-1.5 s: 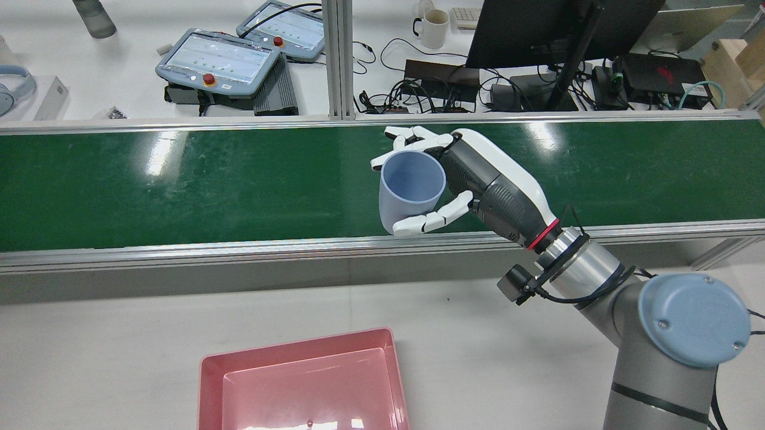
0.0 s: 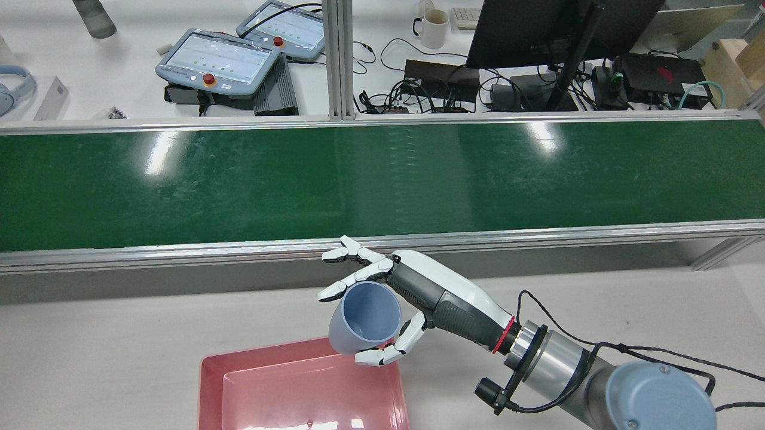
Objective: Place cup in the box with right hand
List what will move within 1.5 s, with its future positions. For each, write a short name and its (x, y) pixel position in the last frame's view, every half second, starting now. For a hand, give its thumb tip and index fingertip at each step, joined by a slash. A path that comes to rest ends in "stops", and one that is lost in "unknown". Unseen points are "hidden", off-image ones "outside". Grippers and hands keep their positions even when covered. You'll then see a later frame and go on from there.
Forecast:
light blue cup: (363, 318) (337, 350) (270, 392) (268, 393)
five-fingered robot hand: (357, 357)/(320, 299) (382, 359)/(336, 279) (446, 264)/(406, 191) (562, 137)/(546, 93)

